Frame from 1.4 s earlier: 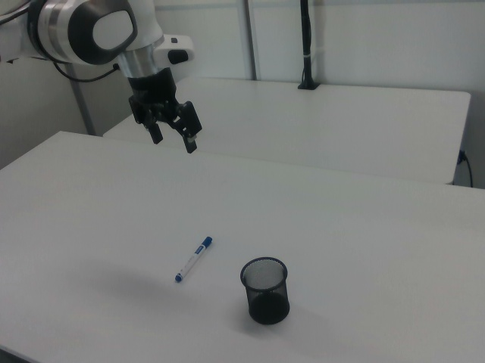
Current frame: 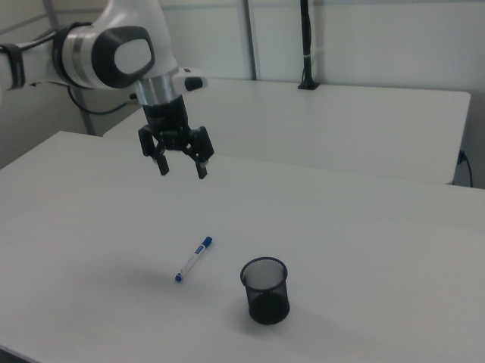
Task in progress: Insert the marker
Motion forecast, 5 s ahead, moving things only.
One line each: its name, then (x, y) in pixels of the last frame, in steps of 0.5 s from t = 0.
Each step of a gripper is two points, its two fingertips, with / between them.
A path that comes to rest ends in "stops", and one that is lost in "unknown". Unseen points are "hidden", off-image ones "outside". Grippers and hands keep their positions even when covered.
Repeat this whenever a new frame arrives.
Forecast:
blue and white marker: (194, 259) (194, 259) (194, 259) (199, 243) (204, 227) (209, 211) (227, 208) (247, 218) (269, 238) (275, 252) (274, 262)
gripper: (202, 177)/(168, 174) (215, 212)/(183, 208) (208, 238)/(182, 233) (212, 247)/(191, 242) (206, 246)/(201, 245) (228, 197)/(223, 195) (242, 185)/(237, 182) (268, 191)/(262, 189) (287, 217)/(281, 215) (287, 230)/(281, 228) (284, 241)/(277, 240)

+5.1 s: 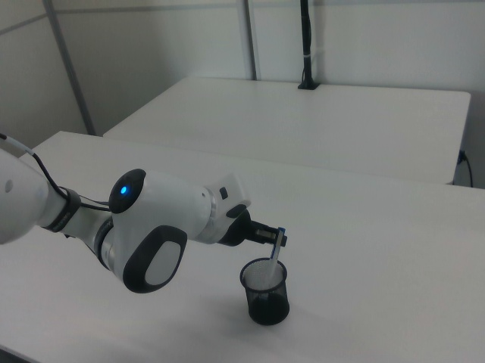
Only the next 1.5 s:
blue and white marker: (274, 264) (270, 282) stops
gripper: (284, 241)/(277, 240) (289, 241)/(273, 237) (299, 223)/(269, 209) (271, 176)/(244, 161)

